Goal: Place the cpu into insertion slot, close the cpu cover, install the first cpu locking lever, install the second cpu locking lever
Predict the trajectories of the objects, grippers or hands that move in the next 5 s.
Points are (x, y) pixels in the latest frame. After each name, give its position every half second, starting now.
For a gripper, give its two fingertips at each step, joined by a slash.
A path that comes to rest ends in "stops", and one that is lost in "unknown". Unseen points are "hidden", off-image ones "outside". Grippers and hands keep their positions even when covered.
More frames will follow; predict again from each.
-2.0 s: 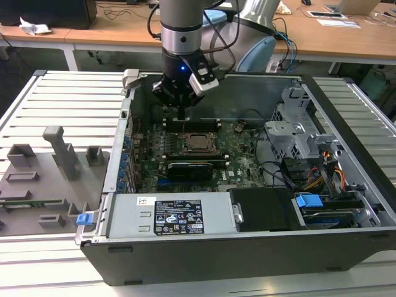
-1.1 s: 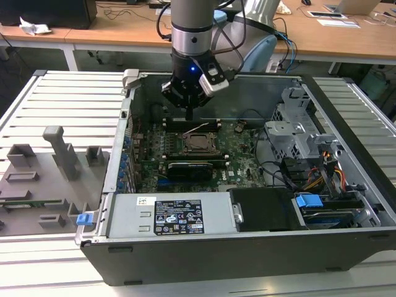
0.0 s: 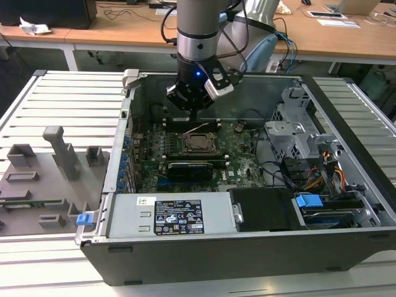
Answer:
gripper: (193, 122)/(193, 122) (195, 126)/(195, 126) (196, 126)/(196, 126) (198, 126)/(198, 126) (199, 127)/(199, 127) (201, 128)/(201, 128) (203, 129)/(203, 129) (204, 130)/(204, 130) stops

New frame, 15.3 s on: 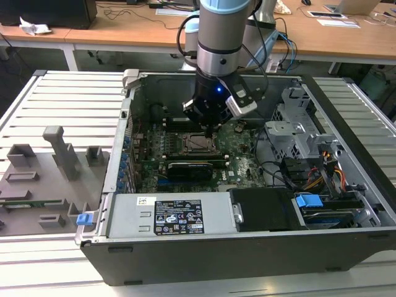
gripper: (208, 138)/(208, 138) (209, 140)/(209, 140) (209, 140)/(209, 140) (209, 141)/(209, 141) (209, 145)/(209, 145) (209, 145)/(209, 145) (208, 146)/(208, 146) (205, 146)/(205, 146) (203, 146)/(203, 146) stops

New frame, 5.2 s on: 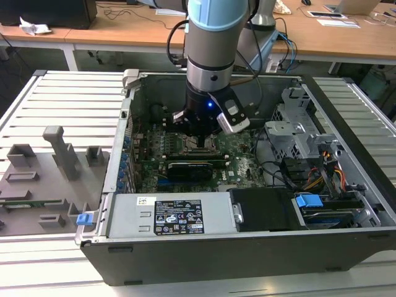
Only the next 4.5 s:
gripper: (201, 147)/(200, 147) (195, 148)/(195, 149) (191, 151)/(191, 151) (189, 153)/(189, 153) (186, 153)/(186, 153) (185, 153)/(185, 153) (184, 154)/(184, 154) (182, 154)/(182, 154) stops

